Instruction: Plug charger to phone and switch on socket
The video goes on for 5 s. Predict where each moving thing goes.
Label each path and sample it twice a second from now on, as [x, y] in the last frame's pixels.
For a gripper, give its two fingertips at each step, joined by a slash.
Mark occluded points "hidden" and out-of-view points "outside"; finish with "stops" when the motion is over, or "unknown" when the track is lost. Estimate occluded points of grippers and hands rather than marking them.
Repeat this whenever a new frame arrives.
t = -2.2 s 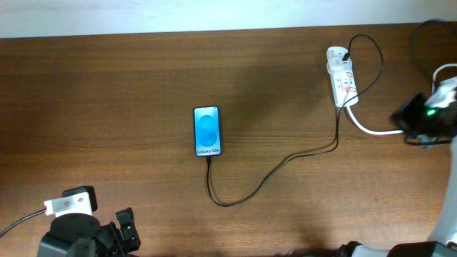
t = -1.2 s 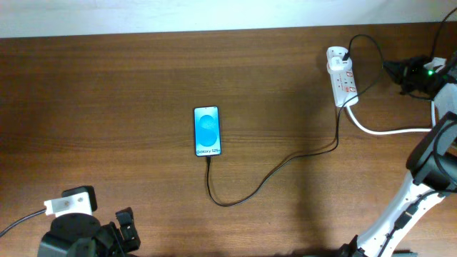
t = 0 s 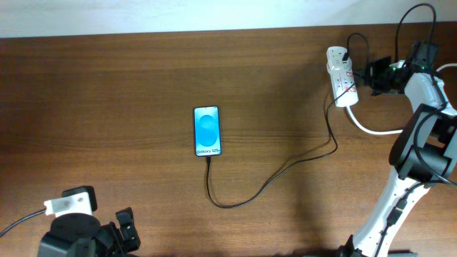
robot's right gripper: [353, 71]/[353, 71] [349, 72]/[349, 72] [350, 68]/[350, 69] [349, 71]/[349, 71] [345, 74]/[345, 74] [341, 74]/[341, 74] [351, 69]/[351, 69] [348, 71]/[348, 71] stops

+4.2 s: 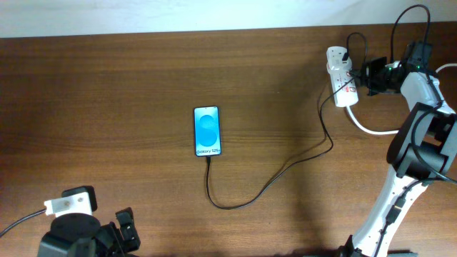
robot's right gripper: [350, 71]/[350, 72] [349, 71]/[349, 71] [349, 72]/[349, 72] [349, 72]/[349, 72] [348, 73]/[348, 73] [346, 75]/[346, 76] [345, 71]/[345, 72] [346, 71]/[346, 72] [347, 73]/[347, 73] [371, 66]/[371, 66] [358, 76]/[358, 76]

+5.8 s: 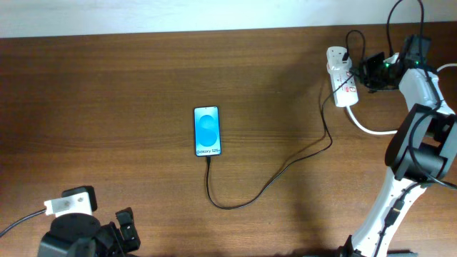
robot's right gripper: [349, 69]/[349, 69] [348, 72]/[348, 72] [348, 72]/[348, 72] [346, 75]/[346, 76] [347, 72]/[347, 72] [349, 71]/[349, 71] [349, 71]/[349, 71] [348, 74]/[348, 74] [348, 71]/[349, 71] [347, 73]/[347, 74] [345, 77]/[346, 77]

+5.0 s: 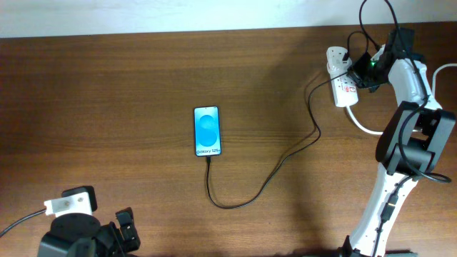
robot's right gripper: [345, 77]/[346, 77] [346, 75]/[346, 76] [362, 74]/[362, 74] [370, 100]/[370, 100] [381, 85]/[381, 85] [350, 76]/[350, 76] [350, 71]/[350, 71] [348, 72]/[348, 72] stops

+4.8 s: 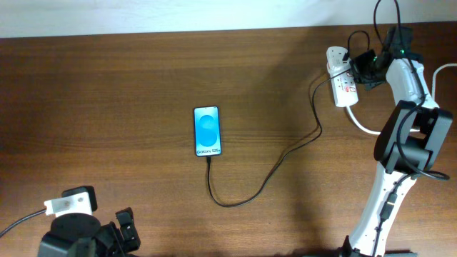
robot's right gripper: [348, 73]/[348, 73] [347, 75]/[347, 75] [347, 77]/[347, 77] [334, 83]/[334, 83] [376, 108]/[376, 109] [430, 94]/[435, 98] [409, 159]/[456, 188] [391, 201]/[442, 225] [361, 181]/[409, 183] [349, 157]/[392, 156] [340, 147]/[376, 148]

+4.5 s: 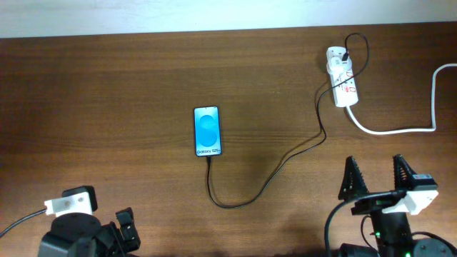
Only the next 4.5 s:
robot's left gripper: [84, 227]/[131, 212] [84, 227]/[130, 212] [84, 227]/[131, 212] [84, 226]/[130, 212] [84, 226]/[130, 212] [84, 218]/[127, 200] [91, 203]/[128, 186] [112, 180]/[145, 169] [111, 169]/[145, 160] [111, 167]/[147, 160]
robot's right gripper: [349, 157]/[392, 156] [340, 147]/[376, 148] [332, 151]/[365, 156] [328, 152]/[363, 155] stops

